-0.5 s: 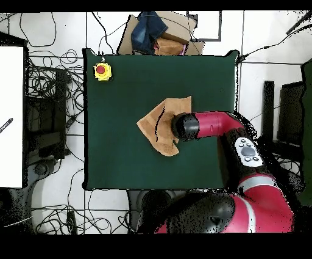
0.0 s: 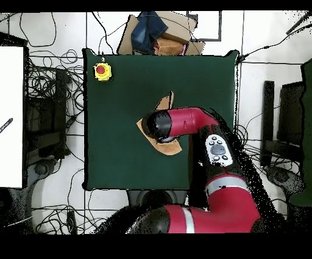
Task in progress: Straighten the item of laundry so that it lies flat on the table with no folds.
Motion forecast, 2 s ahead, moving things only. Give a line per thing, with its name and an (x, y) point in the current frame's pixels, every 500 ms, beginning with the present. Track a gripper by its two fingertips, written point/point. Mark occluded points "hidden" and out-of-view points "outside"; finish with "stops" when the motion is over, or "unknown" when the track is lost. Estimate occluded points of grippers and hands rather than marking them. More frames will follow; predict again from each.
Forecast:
gripper: (166, 127)/(166, 127) (167, 131)/(167, 131) (170, 135)/(170, 135) (165, 136)/(165, 136) (170, 138)/(170, 138)

